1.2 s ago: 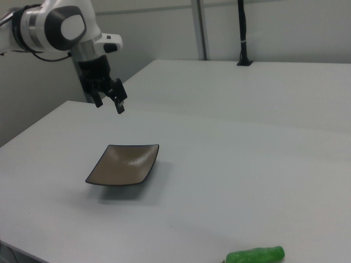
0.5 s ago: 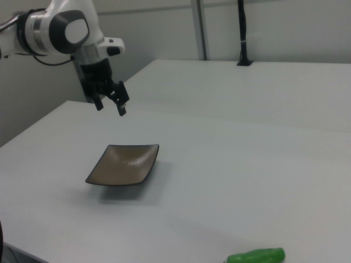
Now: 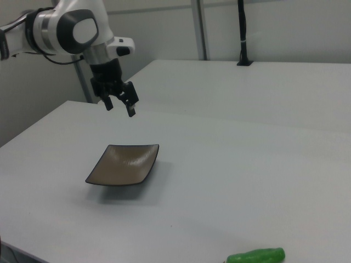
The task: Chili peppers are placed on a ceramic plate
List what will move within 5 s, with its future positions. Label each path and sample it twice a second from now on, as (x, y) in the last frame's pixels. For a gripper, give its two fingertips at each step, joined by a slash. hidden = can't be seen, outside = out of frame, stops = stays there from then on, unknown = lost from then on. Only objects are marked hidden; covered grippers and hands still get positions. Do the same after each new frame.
green chili pepper: (254, 258) (254, 258) (254, 258) (254, 258) (254, 258) (254, 258) (254, 258) (239, 242) (223, 225) (201, 202) (159, 160)
gripper: (133, 115)/(112, 110) (170, 128)/(148, 120) (216, 159)/(189, 150) (245, 200)/(217, 187) (258, 236)/(230, 219) outside/(237, 244) outside/(242, 254) outside/(248, 262) outside/(239, 257) (218, 204)/(205, 198) (171, 139)/(161, 133)

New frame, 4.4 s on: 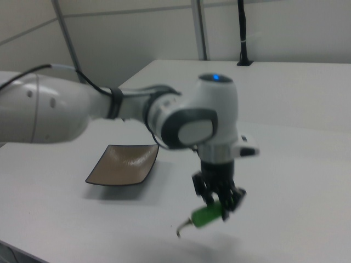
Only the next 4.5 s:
green chili pepper: (211, 213) (169, 170) (127, 127) (123, 135) (126, 152) (127, 159) (128, 163) stops
gripper: (227, 222)/(214, 216) (183, 149)/(172, 143) (138, 129)/(129, 124) (133, 137)/(127, 130) (133, 160)/(128, 152) (136, 166)/(126, 155) (130, 139)/(114, 128) (107, 113)/(89, 105) (112, 108)/(88, 104) unknown

